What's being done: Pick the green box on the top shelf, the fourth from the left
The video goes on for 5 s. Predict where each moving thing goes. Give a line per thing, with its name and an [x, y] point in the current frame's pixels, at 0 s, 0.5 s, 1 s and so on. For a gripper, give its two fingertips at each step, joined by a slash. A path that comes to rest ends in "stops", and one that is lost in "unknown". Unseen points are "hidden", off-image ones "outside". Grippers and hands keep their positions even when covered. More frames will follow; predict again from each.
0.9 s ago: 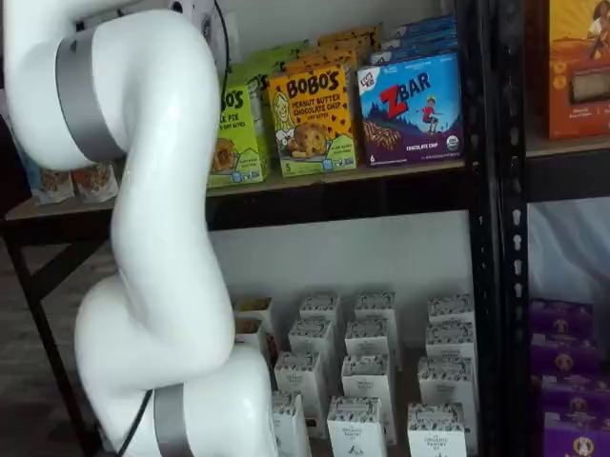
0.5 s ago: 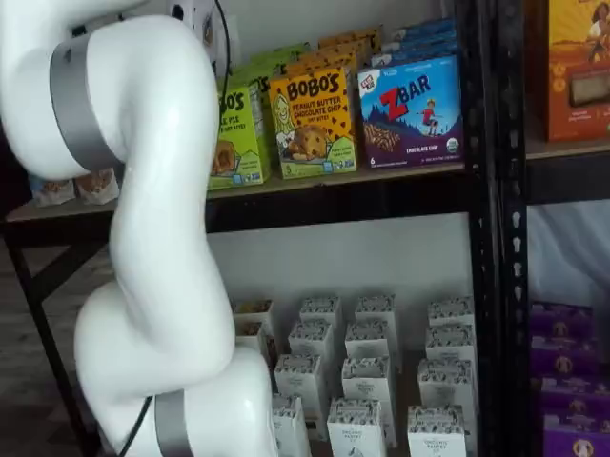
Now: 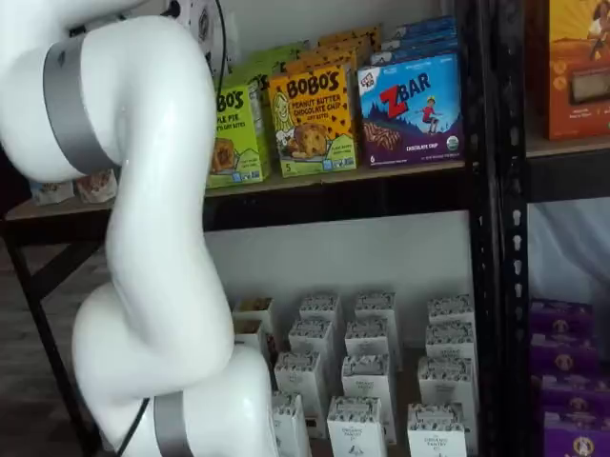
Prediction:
robot gripper: [191, 103]/[201, 77] [195, 100]/[206, 75] [202, 98]/[212, 74] [206, 99]/[217, 75] [210, 100]/[222, 78] [213, 101]/[225, 79] [214, 102]/[226, 81] stops

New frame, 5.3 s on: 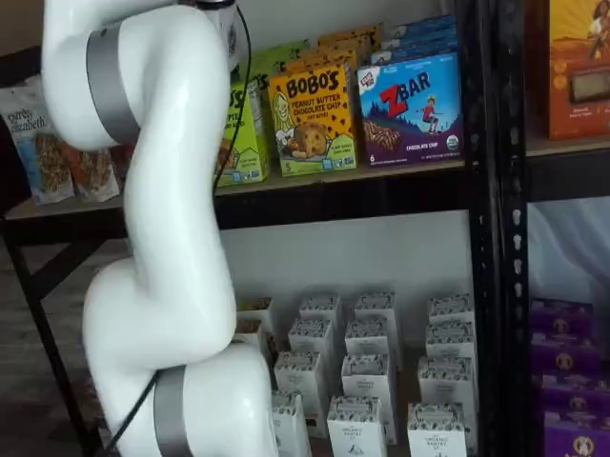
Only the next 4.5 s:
green Bobo's apple pie box: [225, 135] [225, 135] [225, 135] [224, 135] [224, 135] [223, 135] [224, 132] [220, 129] [213, 132] [203, 136]
robot gripper: [215, 103]/[225, 87] [215, 103]/[224, 91] [215, 103]/[222, 96] [214, 103]/[221, 98] [214, 103]/[221, 98] [213, 103]/[219, 98] [213, 100]/[220, 95] [210, 95]/[216, 90] [202, 96]/[209, 91] [193, 99]/[199, 94]

